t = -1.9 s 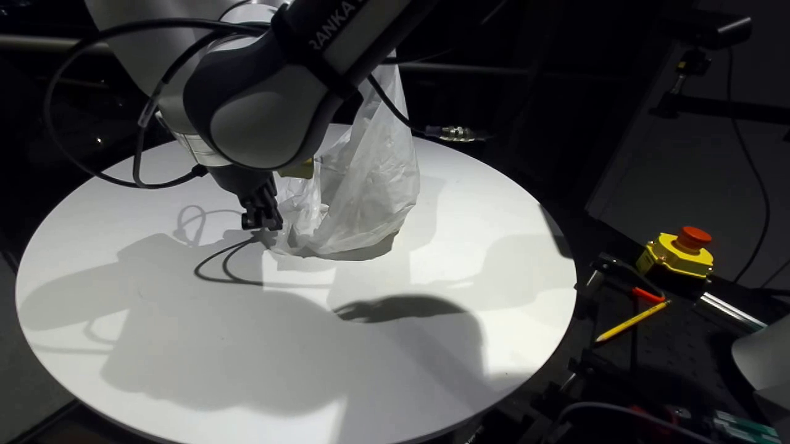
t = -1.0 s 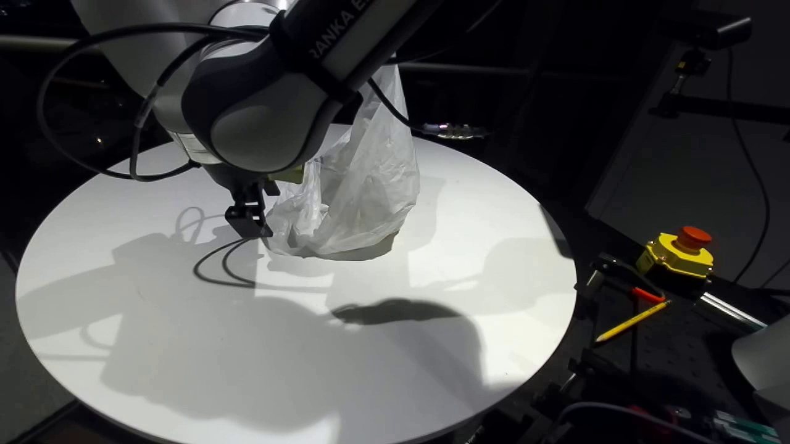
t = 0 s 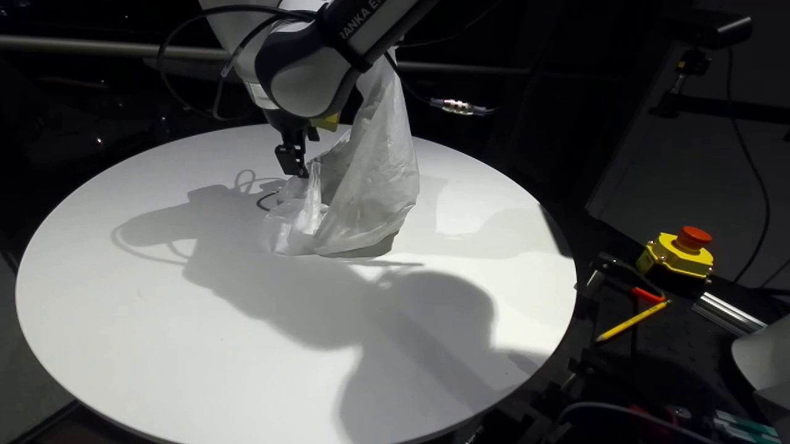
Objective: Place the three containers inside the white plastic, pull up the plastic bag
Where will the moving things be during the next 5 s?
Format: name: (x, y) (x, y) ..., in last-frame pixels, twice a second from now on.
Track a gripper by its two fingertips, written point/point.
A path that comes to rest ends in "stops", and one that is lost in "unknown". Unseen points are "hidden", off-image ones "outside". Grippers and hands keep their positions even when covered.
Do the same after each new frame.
gripper: (314, 139)/(305, 174) (307, 136)/(291, 168) (302, 146)/(282, 176) (288, 190)/(268, 224) (283, 202)/(264, 238) (293, 192)/(276, 227) (296, 192)/(279, 227) (299, 189)/(284, 224) (300, 207)/(292, 227) (290, 204)/(289, 206) (286, 152)/(285, 154)

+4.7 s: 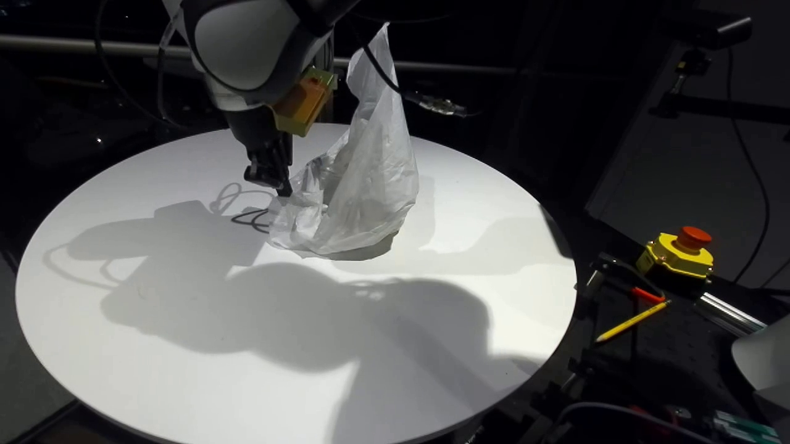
white plastic bag: (357, 179) (356, 179) (356, 179) (355, 179) (354, 179) (355, 179) (357, 179) (359, 179) (358, 177) (346, 168) (339, 152)
gripper: (287, 192)/(286, 194) (291, 135)/(289, 137) (303, 156)/(299, 167) (294, 179)/(298, 209) (280, 174)/(292, 207) (290, 190)/(304, 218) (304, 207)/(313, 224) (301, 208)/(302, 210) (308, 213)/(308, 214) (299, 155)/(299, 155) (299, 117)/(299, 117)

